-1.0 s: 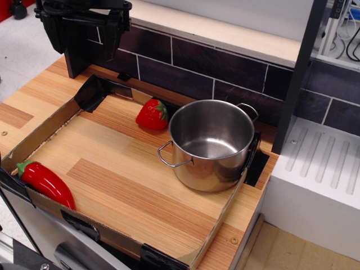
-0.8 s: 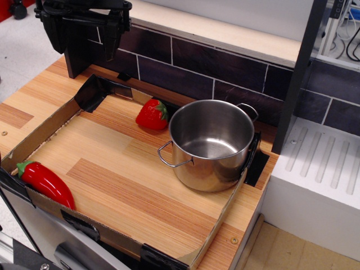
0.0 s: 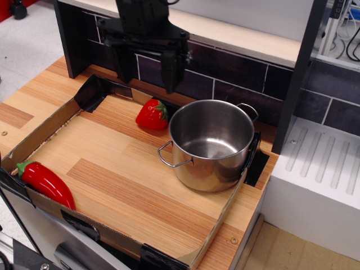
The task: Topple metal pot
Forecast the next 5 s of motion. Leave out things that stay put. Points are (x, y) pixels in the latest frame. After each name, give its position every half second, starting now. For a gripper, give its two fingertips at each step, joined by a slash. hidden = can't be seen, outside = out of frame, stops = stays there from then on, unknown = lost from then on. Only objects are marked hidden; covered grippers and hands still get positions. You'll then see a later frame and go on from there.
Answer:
metal pot: (210, 145) (210, 145) (210, 145) (211, 145) (212, 145) (205, 139) (185, 130) (162, 126) (162, 143) (169, 148) (176, 152)
black gripper: (125, 80)/(170, 92) (152, 99)/(195, 112) (159, 109)/(200, 123) (168, 116)/(200, 126) (172, 119)/(188, 125) (166, 116)/(175, 120) (149, 107)/(159, 111) (127, 104)/(137, 109) (130, 120)/(139, 125) (124, 117)/(147, 136) (118, 115)/(155, 146)

